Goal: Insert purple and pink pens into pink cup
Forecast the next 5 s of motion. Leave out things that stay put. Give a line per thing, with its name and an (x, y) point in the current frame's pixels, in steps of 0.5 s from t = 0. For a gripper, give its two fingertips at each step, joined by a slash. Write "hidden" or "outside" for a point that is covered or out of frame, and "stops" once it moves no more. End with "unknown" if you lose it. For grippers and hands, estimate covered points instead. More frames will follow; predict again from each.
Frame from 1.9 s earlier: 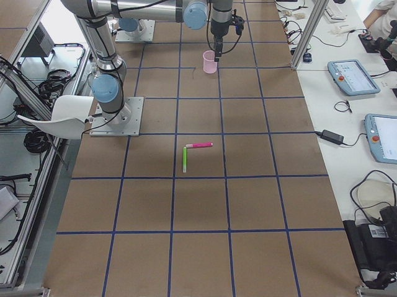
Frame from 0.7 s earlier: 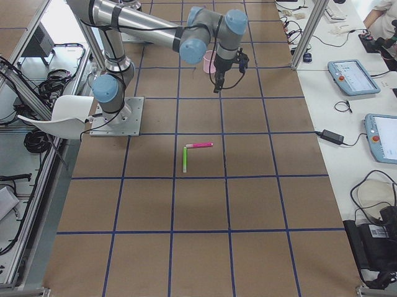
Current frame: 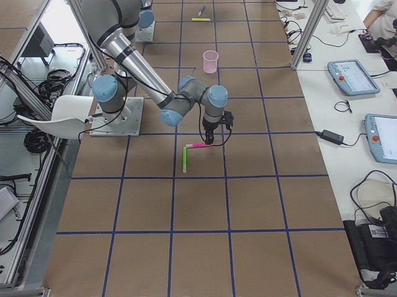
pink pen: (199, 145) (199, 145) (199, 145) (202, 139) (214, 121) (218, 97) (218, 70) (219, 43) (218, 46) (217, 50) (215, 55)
right gripper: (209, 145)/(209, 141) (208, 149)/(208, 144) (209, 147)/(209, 144) (212, 140)/(212, 137) (222, 121)/(222, 118) (225, 96)/(225, 93) (224, 68)/(225, 65) (223, 40)/(225, 37) (222, 42)/(224, 40) (221, 46)/(223, 43) (220, 49)/(222, 46)

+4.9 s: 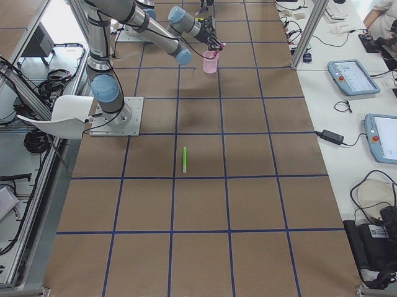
pink pen: (216, 53) (212, 61) stops
purple pen: (201, 11) (201, 11) hidden hidden hidden hidden hidden hidden (214, 50) (212, 53) (210, 55)
right gripper: (220, 49)/(222, 46) (221, 51)/(223, 46) (228, 48)/(229, 44) (235, 45)/(235, 42) (236, 44)/(237, 41) (230, 47)/(230, 44) (220, 52)/(222, 49) stops
left gripper: (202, 7)/(206, 9) (202, 8)/(205, 9) outside outside outside outside (223, 32)/(226, 30) (220, 38)/(222, 37) (216, 43)/(219, 42) (216, 43)/(218, 42) (219, 38)/(223, 37)

